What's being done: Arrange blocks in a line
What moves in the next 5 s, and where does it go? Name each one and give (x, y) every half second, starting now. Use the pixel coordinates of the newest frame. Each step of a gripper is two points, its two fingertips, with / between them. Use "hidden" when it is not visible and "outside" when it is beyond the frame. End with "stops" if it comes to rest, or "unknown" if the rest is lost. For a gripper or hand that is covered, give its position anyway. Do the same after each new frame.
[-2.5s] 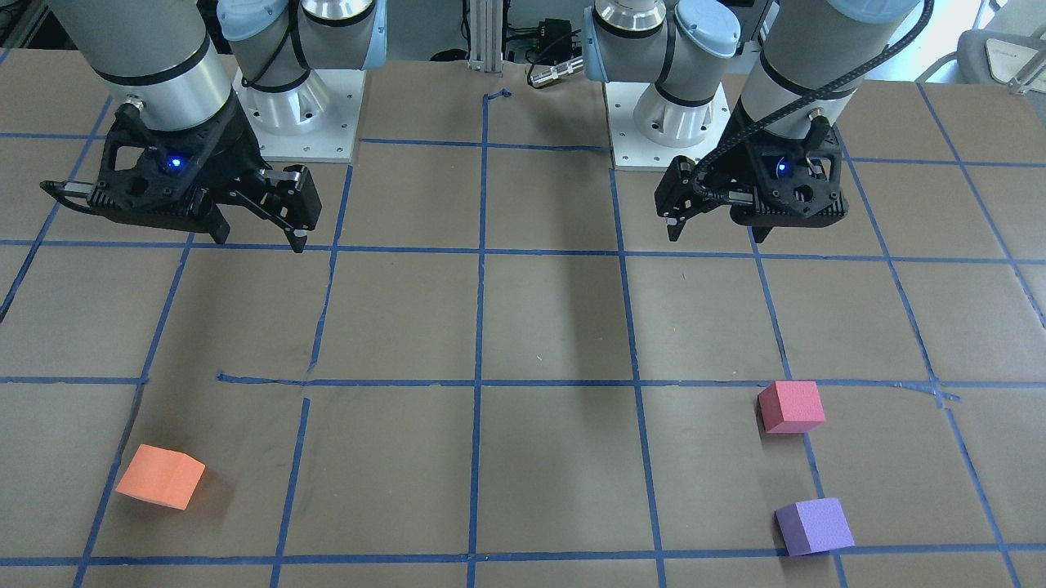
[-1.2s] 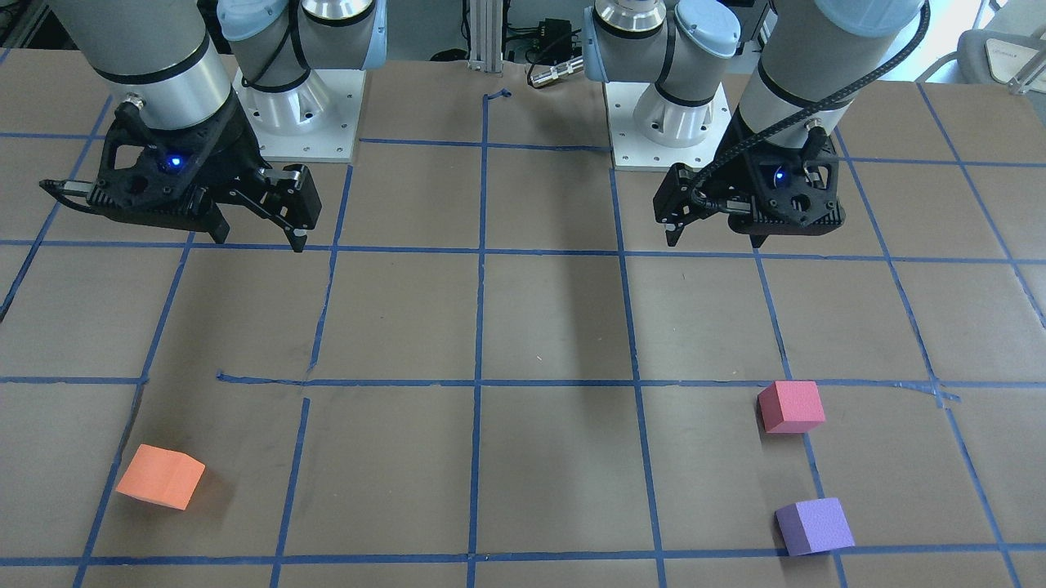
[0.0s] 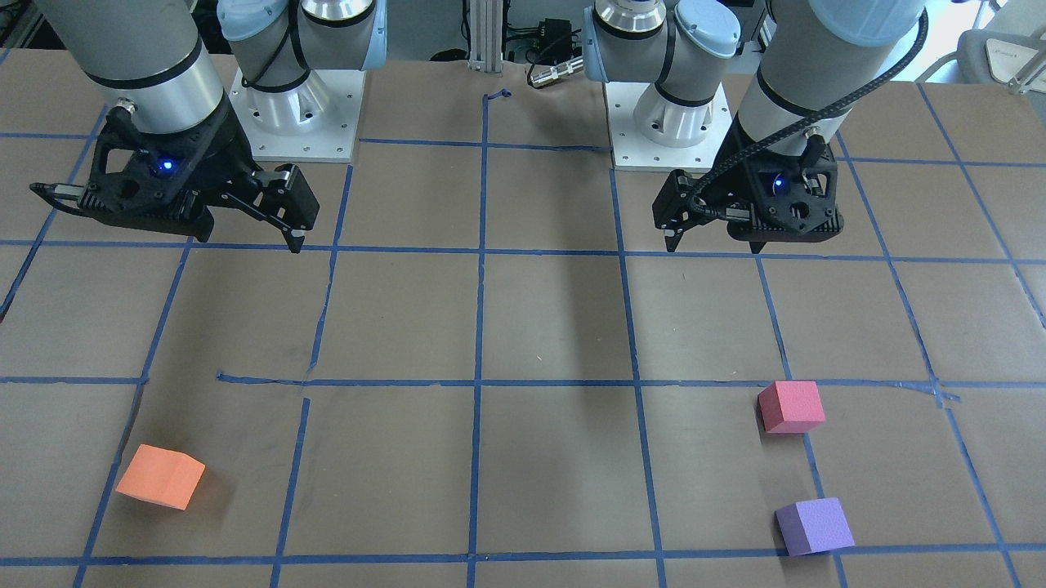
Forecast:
orange block: (160, 475) (160, 475) (160, 475) (160, 475) (160, 475) (160, 475) (158, 477) (202, 474) (318, 461) (433, 449) (488, 439)
robot's left gripper: (748, 248)/(671, 248) (747, 249)/(671, 248) (749, 246)/(673, 245) (749, 248)/(673, 247) (749, 250)/(673, 248) (749, 250)/(673, 249) (749, 250)/(673, 249) (750, 250)/(674, 248) (755, 257)/(677, 254) (775, 260)/(697, 258) (805, 265)/(729, 266)
robot's right gripper: (295, 247)/(210, 236) (251, 282)/(167, 266) (185, 362)/(111, 342) (179, 422)/(109, 406) (179, 460)/(113, 446) (178, 478)/(118, 464) (174, 481)/(132, 472) (184, 478)/(145, 471) (339, 454)/(297, 457) (473, 448)/(434, 459) (513, 439)/(476, 451)

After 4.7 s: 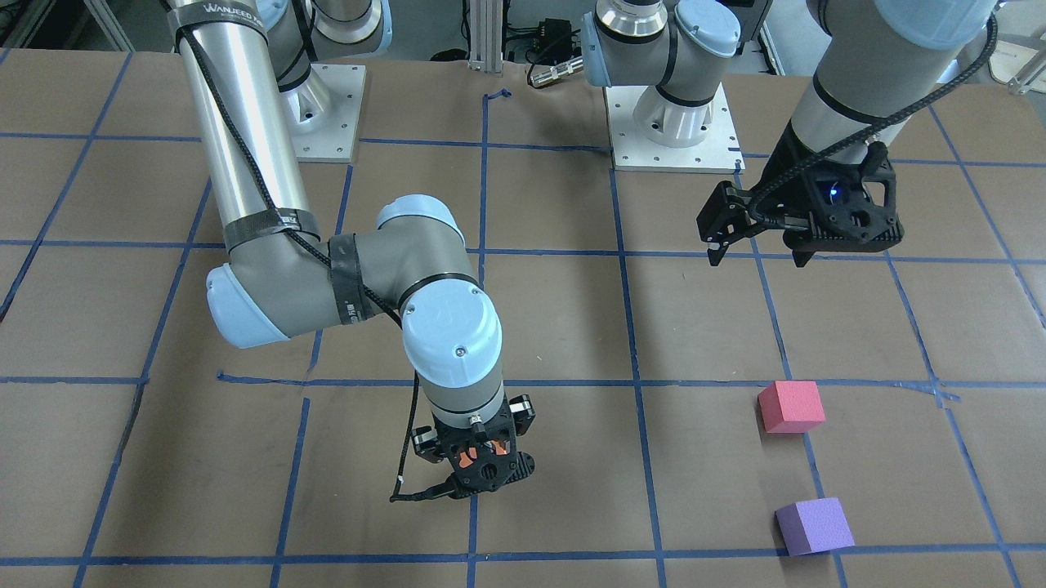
orange block: (476, 444) (495, 436) (502, 431) stops
robot's left gripper: (789, 262)/(712, 261) (812, 267)/(736, 268) (824, 278)/(748, 280) (824, 282)/(748, 285) (824, 282)/(748, 285) (823, 283)/(747, 285) (824, 283)/(748, 286) (825, 283)/(749, 286) (820, 292)/(744, 295) (780, 326)/(704, 328) (696, 372)/(623, 374)
robot's right gripper: (495, 445)/(457, 457) (520, 436)/(484, 447) (523, 428)/(487, 435) (521, 423)/(484, 428) (521, 422)/(485, 427) (520, 422)/(484, 426) (521, 422)/(483, 427) (529, 420)/(466, 427) (459, 388)/(385, 388) (336, 296)/(254, 286) (294, 252)/(213, 240)

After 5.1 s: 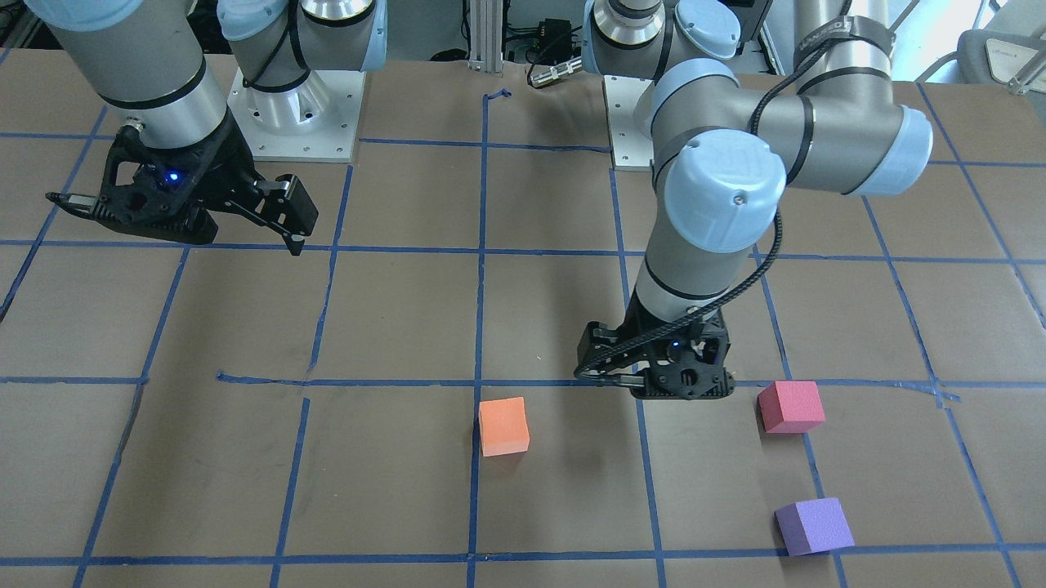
orange block: (503, 426) (503, 426) (503, 426) (503, 426) (502, 428) (512, 432) (553, 440) (602, 444) (664, 445) (725, 446) (773, 446)
robot's left gripper: (680, 378)/(607, 379) (605, 415)/(534, 416) (552, 439)/(486, 442) (536, 434)/(473, 441) (523, 426)/(465, 436) (516, 428)/(480, 436) (550, 429)/(513, 439) (616, 437)/(579, 449) (687, 441)/(651, 450) (745, 445)/(708, 450) (788, 447)/(750, 447)

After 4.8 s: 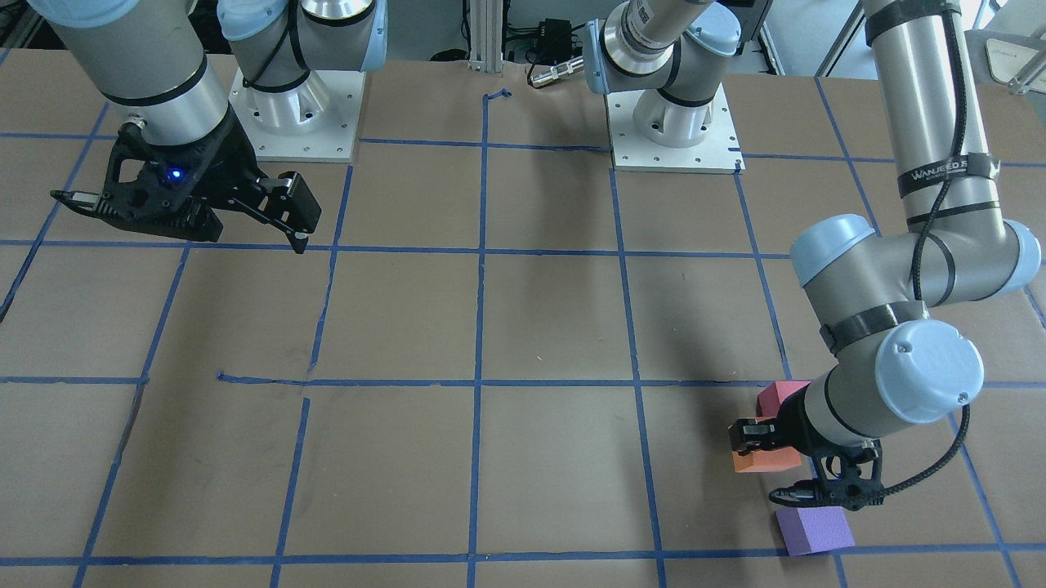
orange block: (765, 446) (787, 447) (802, 458) (812, 467) (810, 466) (808, 465) stops
robot's left gripper: (776, 447)/(739, 448) (802, 450)/(764, 448) (820, 469)/(781, 467) (826, 471)/(789, 469) (823, 470)/(786, 468) (824, 470)/(787, 469) (819, 467)/(782, 466) (832, 463)/(779, 464) (851, 436)/(787, 438) (831, 383)/(760, 382) (765, 301)/(688, 303)

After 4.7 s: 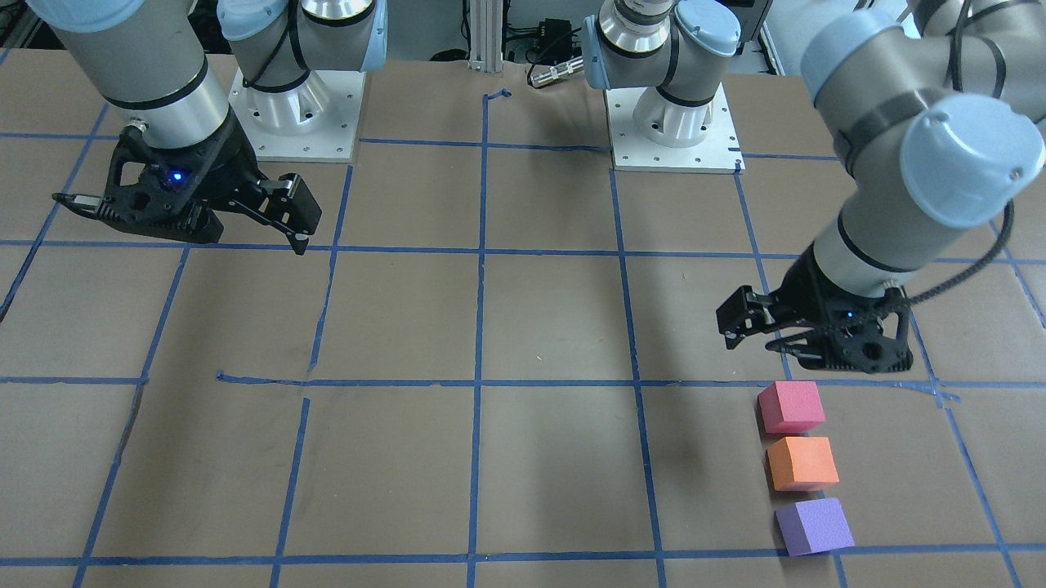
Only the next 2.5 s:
robot's left gripper: (806, 349)/(732, 347) (753, 284)/(674, 287) (736, 262)/(655, 262) (723, 250)/(642, 249) (723, 241)/(642, 240) (723, 239)/(642, 238)

